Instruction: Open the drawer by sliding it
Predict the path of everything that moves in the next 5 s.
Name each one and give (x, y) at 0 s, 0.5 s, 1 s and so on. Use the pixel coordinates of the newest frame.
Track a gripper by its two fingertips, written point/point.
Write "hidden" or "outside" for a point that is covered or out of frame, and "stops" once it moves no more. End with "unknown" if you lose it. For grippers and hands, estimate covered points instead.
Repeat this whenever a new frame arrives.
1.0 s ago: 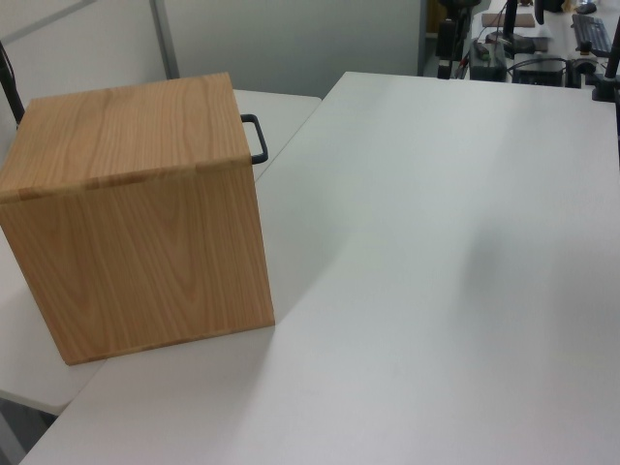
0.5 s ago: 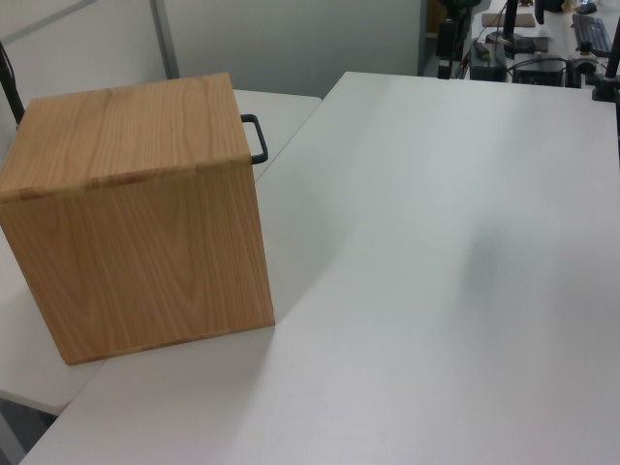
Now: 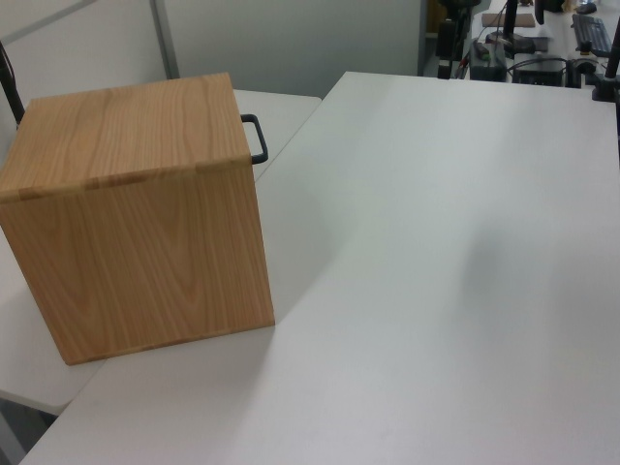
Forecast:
wooden drawer with black handle: (163, 171) (163, 171) (163, 171) (163, 171) (163, 171) (163, 171) (163, 171) (165, 171) (188, 167) (219, 163) (252, 159)
gripper: (455, 61)/(444, 79) (457, 59)/(444, 76) (415, 69)/(385, 73) (336, 106)/(307, 90) (294, 134)/(274, 119) (271, 142)/(253, 125) (259, 154)/(249, 145) (256, 149)/(250, 144) (279, 146)/(273, 141) (313, 141)/(306, 137) (343, 136)/(336, 133)

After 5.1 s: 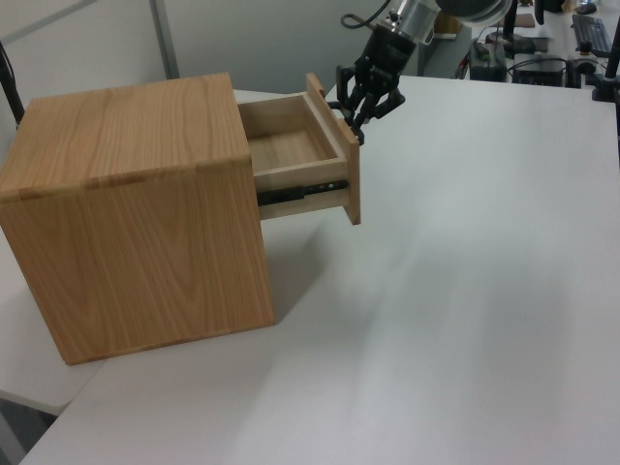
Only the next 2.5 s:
wooden drawer with black handle: (257, 158) (280, 154) (301, 151) (308, 150) stops
gripper: (348, 135)/(342, 132) (373, 133)/(366, 131) (408, 125)/(393, 122) (447, 87)/(405, 81) (476, 47)/(441, 59) (469, 46)/(456, 65)

